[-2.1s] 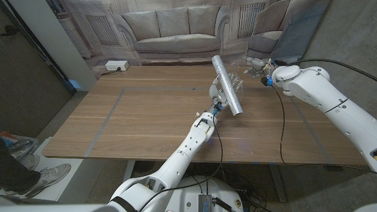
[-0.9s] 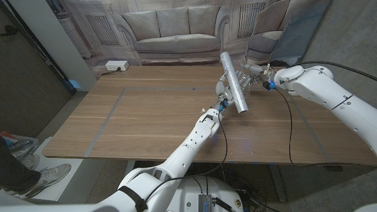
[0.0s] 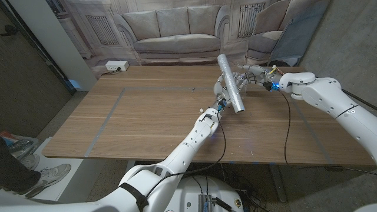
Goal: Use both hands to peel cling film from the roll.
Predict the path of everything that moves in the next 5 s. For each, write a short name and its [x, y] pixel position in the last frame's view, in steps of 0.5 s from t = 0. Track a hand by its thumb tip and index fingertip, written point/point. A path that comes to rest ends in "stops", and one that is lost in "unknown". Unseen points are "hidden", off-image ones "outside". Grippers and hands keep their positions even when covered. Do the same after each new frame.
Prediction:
cling film roll: [231, 84] [230, 82] [232, 85] [233, 91] [232, 92] [233, 91] [233, 91] [232, 87] [229, 84] [230, 86] [232, 87]
left robot hand: [224, 73]/[234, 73] [223, 72]/[233, 72] [224, 75]/[235, 74] [227, 81]/[237, 81] [226, 81]/[236, 81] [226, 80]/[236, 79] [226, 79]/[236, 77] [224, 76]/[233, 74] [221, 73]/[230, 71] [223, 75]/[232, 73] [225, 77]/[234, 74]
right robot hand: [242, 67]/[236, 78] [239, 71]/[234, 77] [239, 71]/[236, 77] [240, 71]/[237, 79] [242, 72]/[239, 79] [246, 73]/[244, 78] [251, 73]/[249, 78] [254, 68]/[250, 79] [250, 68]/[244, 85] [249, 76]/[242, 87] [247, 80]/[242, 88]

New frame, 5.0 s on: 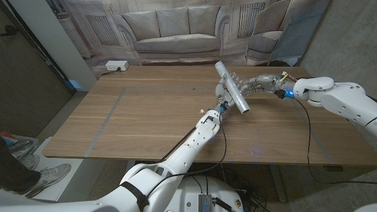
cling film roll: [232, 87] [236, 90] [239, 90] [242, 91] stops
transparent cling film sheet: [239, 84] [242, 85] [245, 85] [246, 85] [247, 85] [248, 84] [250, 84] [251, 83] stops
left robot hand: [225, 77]/[234, 74] [227, 79]/[235, 78] [228, 80]/[237, 80] [229, 80]/[238, 80] [230, 81]/[237, 82] [232, 81]/[239, 82] [232, 82]/[239, 83] [232, 83]/[239, 84] stops
right robot hand: [247, 80]/[242, 88] [247, 81]/[243, 87] [248, 79]/[244, 86] [251, 78]/[247, 84] [254, 77]/[252, 81] [256, 75]/[254, 79] [259, 75]/[257, 78] [261, 73]/[259, 76] [261, 71]/[260, 75] [262, 69]/[261, 73] [263, 67]/[262, 71]

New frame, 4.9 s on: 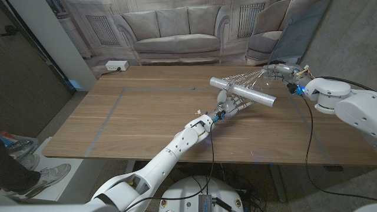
transparent cling film sheet: [251, 81] [251, 81] [252, 81] [253, 81] [254, 80] [254, 80] [255, 79] [256, 77] stops
right robot hand: [263, 68]/[262, 71] [263, 66]/[263, 70] [264, 64]/[264, 68] [266, 63]/[264, 67] [266, 61]/[265, 66] [268, 59]/[266, 63] [268, 57]/[267, 61] [268, 54]/[267, 59] [268, 52]/[267, 57] stops

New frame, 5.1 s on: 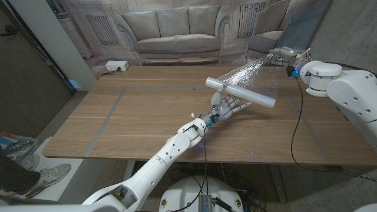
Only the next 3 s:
cling film roll: [240, 92] [239, 92] [239, 91] [238, 90] [238, 90] [236, 90] [233, 90]
transparent cling film sheet: [256, 75] [256, 77] [255, 78] [255, 79] [252, 81] [248, 84] [242, 87]
left robot hand: [226, 83]/[234, 87] [225, 82]/[233, 87] [225, 81]/[233, 86] [224, 80]/[232, 86] [224, 79]/[232, 85] [222, 79]/[230, 85] [219, 79]/[227, 85]
right robot hand: [269, 51]/[268, 55] [269, 52]/[268, 57] [269, 51]/[267, 57] [269, 50]/[266, 58] [273, 41]/[268, 55] stops

